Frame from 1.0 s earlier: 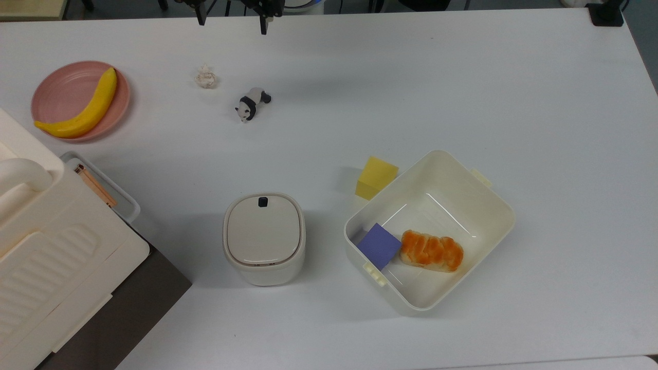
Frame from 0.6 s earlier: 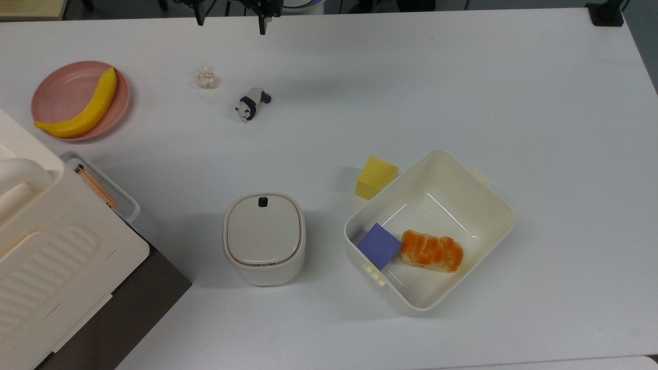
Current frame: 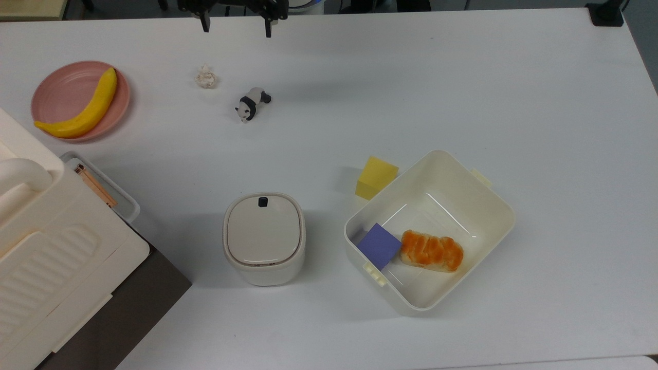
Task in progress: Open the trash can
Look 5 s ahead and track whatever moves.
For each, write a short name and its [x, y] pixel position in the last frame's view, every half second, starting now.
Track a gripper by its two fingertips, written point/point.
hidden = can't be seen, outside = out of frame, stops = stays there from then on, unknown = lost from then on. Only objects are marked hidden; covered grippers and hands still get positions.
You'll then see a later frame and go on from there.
gripper: [212, 32]/[268, 37] [222, 33]/[278, 36] [237, 39]/[264, 39] [253, 42]/[253, 42] [252, 103]/[253, 103] [250, 163]/[250, 163] [256, 207]/[257, 207] [261, 215]/[261, 215] [257, 148]/[257, 148] [261, 63]/[268, 63] [245, 34]/[285, 33]

